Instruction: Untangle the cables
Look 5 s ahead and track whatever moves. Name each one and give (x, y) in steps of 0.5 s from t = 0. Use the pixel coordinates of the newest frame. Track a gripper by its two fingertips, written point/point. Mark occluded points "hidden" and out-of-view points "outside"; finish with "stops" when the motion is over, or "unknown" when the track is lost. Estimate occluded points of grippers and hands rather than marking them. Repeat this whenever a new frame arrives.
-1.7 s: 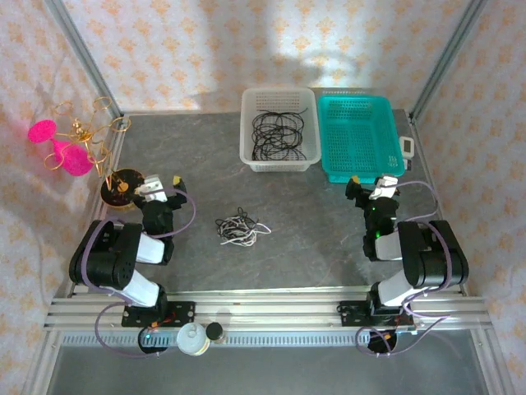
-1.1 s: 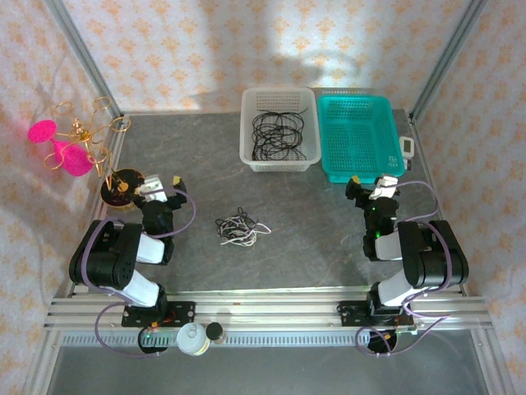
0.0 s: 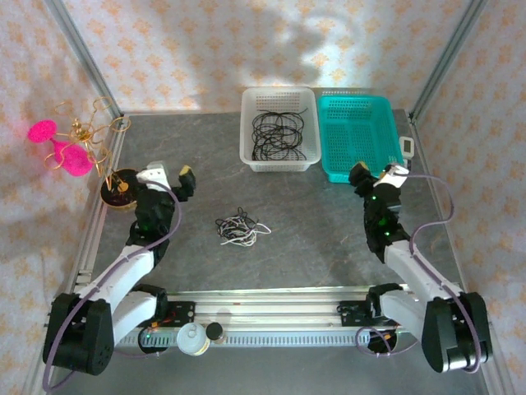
white cable: (248, 234) (248, 234) (247, 234) (248, 228) (250, 220) (254, 211) (254, 204) (251, 201) (247, 202) (240, 192) (237, 180)
black cable: (235, 224) (235, 224) (235, 224) (235, 224) (239, 222) (245, 219) (246, 220) (245, 221) (242, 223) (235, 222) (229, 223)
black cable: (237, 225) (237, 225) (237, 225) (237, 226) (241, 227) (247, 227) (249, 225) (248, 226) (246, 228) (238, 227) (234, 230)
white cable: (241, 235) (241, 235) (241, 235) (242, 236) (247, 238) (255, 239) (256, 239) (255, 239) (255, 239) (248, 234) (243, 232)
robot's left gripper: (159, 171)/(185, 167) (214, 194)/(233, 199) (216, 201)/(234, 206) (216, 197)/(235, 202) (226, 185)/(242, 196) (194, 177)/(210, 176) (225, 183)/(232, 179) (237, 170)/(242, 167) (237, 154)/(237, 154) (236, 133)/(236, 133) (239, 123)/(239, 123)
robot's right gripper: (361, 164)/(380, 174) (273, 233)/(285, 226) (260, 234)/(266, 227) (261, 219)/(261, 218) (256, 192)/(256, 192) (265, 182)/(265, 182) (260, 179)/(261, 179) (252, 179)/(253, 179) (246, 181)/(246, 181) (233, 198)/(239, 194) (222, 206)/(227, 201)

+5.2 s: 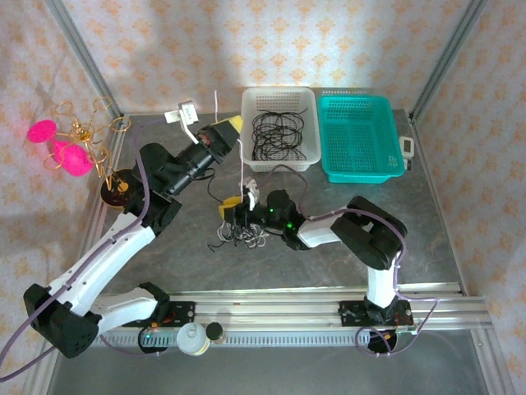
white cable: (238, 174) (237, 158) (237, 143) (237, 130) (236, 122) (232, 112) (228, 104) (229, 111) (229, 116) (230, 126) (242, 136)
black cable: (229, 225) (225, 238) (223, 246) stops
black cable: (235, 233) (235, 243) (235, 249) stops
white cable: (244, 235) (239, 240) stops
robot's left gripper: (239, 117)/(239, 117) (233, 79)/(233, 79) (231, 51)/(231, 51) (224, 28)/(224, 28) (225, 14)/(225, 14) (216, 3)/(216, 3) outside outside (203, 28)/(203, 28) (215, 47)/(215, 47) (217, 51)/(217, 51)
robot's right gripper: (220, 208)/(224, 203) (225, 208)/(228, 206) (230, 211)/(232, 209) (234, 211)/(234, 211) (235, 210)/(236, 210) (240, 208)/(245, 206) (249, 215)/(256, 213) (254, 206)/(265, 203) (269, 169)/(287, 155) (231, 161)/(237, 140) (230, 142)/(231, 141)

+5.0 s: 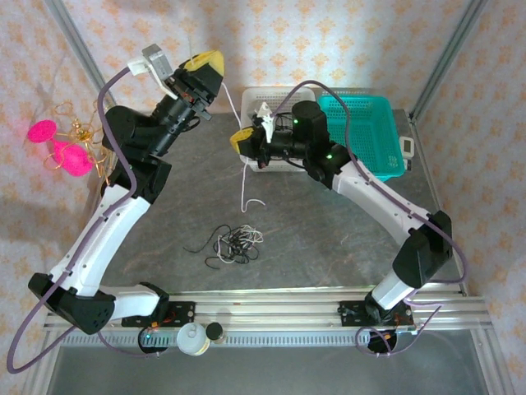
white cable: (242, 137) (270, 118) (317, 103) (353, 99) (349, 131) (346, 143) (352, 146) stops
black cable: (223, 246) (223, 246) (223, 246) (223, 246) (223, 246) (223, 246) (223, 246) (223, 246) (223, 246) (226, 243) (231, 237)
robot's left gripper: (217, 52)/(217, 52) (200, 86)/(219, 94) (209, 146)/(226, 152) (212, 170)/(227, 173) (212, 175)/(226, 176) (215, 180)/(228, 180) (205, 192)/(221, 188) (175, 215)/(195, 204) (171, 245)/(188, 231) (182, 250)/(188, 245) (193, 219)/(193, 219)
robot's right gripper: (231, 142)/(232, 141) (281, 92)/(282, 92) (384, 31)/(385, 31) (381, 71)/(382, 72) (368, 125)/(369, 125) (361, 133)/(371, 137) (367, 118)/(383, 125) (298, 174)/(313, 175) (273, 198)/(287, 195) stops

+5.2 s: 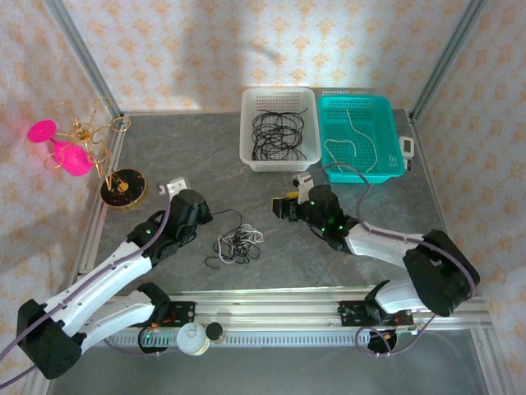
black cable: (233, 235) (240, 227) (242, 218) (243, 204) (241, 183) (236, 166) (231, 149) (228, 140) (224, 134) (221, 128) (230, 132)
black cable: (235, 249) (235, 249) (236, 246) (241, 239) (245, 233) (243, 233) (241, 232) (241, 232) (242, 233) stops
white cable: (238, 243) (238, 243) (239, 240) (240, 235) (243, 231) (243, 234) (244, 238) (245, 240) (247, 241) (249, 242) (252, 241)
robot's left gripper: (200, 202)/(200, 202) (231, 167)/(231, 167) (238, 159)/(238, 159) (244, 139)/(244, 139) (231, 94)/(231, 94) (218, 61)/(218, 61) (193, 13)/(193, 13) outside outside outside outside
robot's right gripper: (274, 200)/(287, 196) (268, 207)/(279, 195) (235, 207)/(243, 195) (223, 194)/(231, 187) (222, 204)/(226, 201) (223, 210)/(225, 208) (228, 210)/(231, 209) (230, 212)/(233, 211) (233, 215)/(236, 213) (234, 216)/(240, 214) (228, 208)/(248, 193)

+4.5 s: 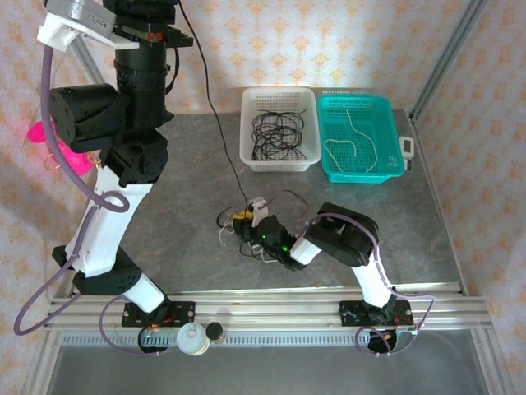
black cable: (220, 128) (231, 132) (242, 137) (252, 144) (268, 155) (286, 145) (292, 124) (298, 104) (308, 94) (302, 86) (293, 96)
black cable: (243, 234) (246, 234) (249, 235) (251, 235) (253, 235) (263, 233) (273, 230) (284, 228) stops
white cable: (249, 242) (252, 241) (255, 240) (256, 239) (258, 239) (267, 238) (275, 236) (283, 235) stops
robot's left gripper: outside outside (195, 9)/(195, 9) (203, 16)/(203, 16) (213, 79)/(252, 81) (257, 157)/(280, 173) (282, 176)/(297, 192) (276, 210)/(288, 220) (267, 220)/(278, 228) (273, 219)/(284, 229) (267, 222)/(280, 233)
robot's right gripper: (234, 217)/(241, 214) (229, 209)/(248, 193) (246, 214)/(264, 192) (239, 181)/(245, 171) (261, 120)/(262, 120) (281, 77)/(283, 77) (282, 47)/(283, 47) (300, 7)/(301, 7) outside outside outside

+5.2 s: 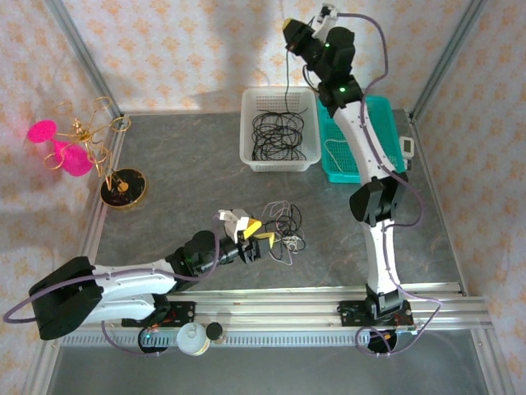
black cable: (288, 103) (280, 125) (281, 129) (282, 132) stops
robot's left gripper: (261, 223)/(273, 234) (254, 224)/(267, 234) (252, 227)/(264, 237) (253, 228)/(265, 238) (254, 224)/(268, 235) (251, 223)/(266, 230) (250, 214)/(261, 214) (245, 216)/(260, 215) (249, 213)/(255, 212) (244, 200)/(244, 200) (246, 213)/(255, 213)
robot's right gripper: (284, 22)/(285, 23) (254, 85)/(255, 85) (275, 112)/(276, 113) (276, 118)/(288, 122) (285, 91)/(303, 96) (293, 122)/(307, 125) (305, 177)/(317, 177) (312, 190)/(324, 191) stops

